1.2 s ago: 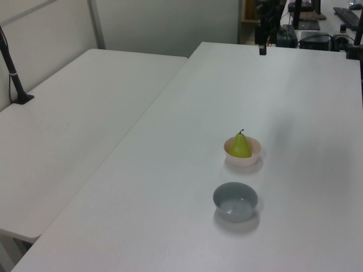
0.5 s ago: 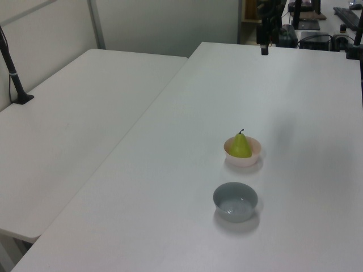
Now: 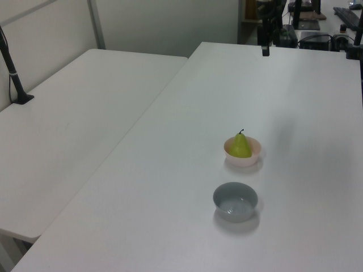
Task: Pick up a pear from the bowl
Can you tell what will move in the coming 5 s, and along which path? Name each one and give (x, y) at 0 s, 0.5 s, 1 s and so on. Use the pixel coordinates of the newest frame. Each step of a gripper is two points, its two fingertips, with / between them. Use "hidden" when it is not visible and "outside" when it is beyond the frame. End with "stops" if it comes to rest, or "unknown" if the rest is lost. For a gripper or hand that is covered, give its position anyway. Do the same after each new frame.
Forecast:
green pear: (240, 147) (240, 147) (240, 147) (240, 147) (240, 147) (240, 147) (240, 147) (238, 141) (240, 117) (244, 98) (248, 88)
gripper: (276, 45)/(267, 56) (268, 53)/(261, 64) (255, 71)/(251, 82) (245, 104)/(242, 119) (247, 129)/(247, 146) (244, 136)/(244, 152) (243, 141)/(244, 154) (243, 139)/(243, 152) (245, 105)/(244, 117) (250, 89)/(248, 99) (254, 82)/(251, 92)

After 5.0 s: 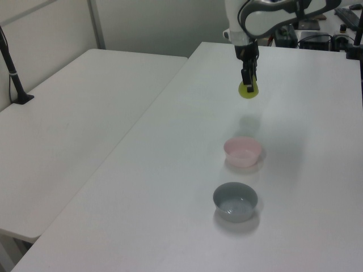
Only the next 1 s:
green pear: (248, 87) (247, 103) (247, 108)
gripper: (254, 81)/(251, 91) (251, 100)/(248, 110) (251, 97)/(248, 111)

